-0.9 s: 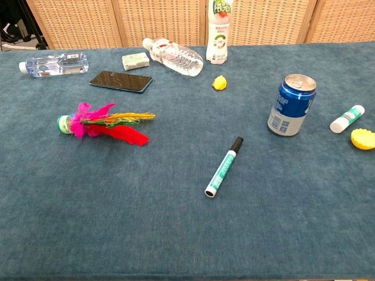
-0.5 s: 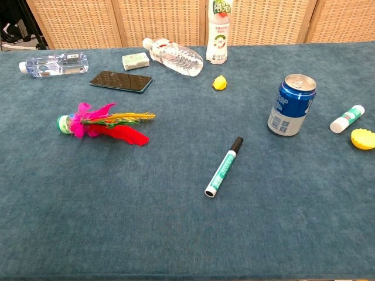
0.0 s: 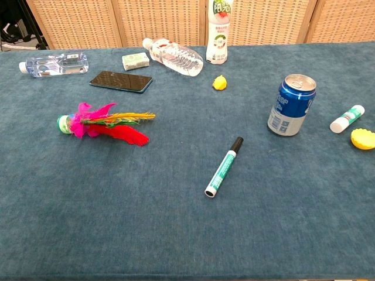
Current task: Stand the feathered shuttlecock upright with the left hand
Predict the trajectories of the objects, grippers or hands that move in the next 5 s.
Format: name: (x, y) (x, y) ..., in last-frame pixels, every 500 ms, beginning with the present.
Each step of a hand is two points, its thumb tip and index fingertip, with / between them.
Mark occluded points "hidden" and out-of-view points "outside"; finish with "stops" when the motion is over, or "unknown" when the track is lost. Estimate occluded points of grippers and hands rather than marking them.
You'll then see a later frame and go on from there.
colorful feathered shuttlecock: (104, 124) (104, 124) (104, 124) (104, 124) (104, 124) (104, 124) (104, 124) (104, 125) (105, 111) (117, 87) (107, 89)
left five-fingered robot hand: outside outside (9, 100)/(29, 70) (79, 113)/(97, 87) (104, 122)/(121, 99) (118, 129)/(132, 108) (121, 129)/(131, 114) (123, 125)/(126, 120) (111, 99)/(113, 94) (80, 56)/(82, 49) (75, 65)/(76, 60)

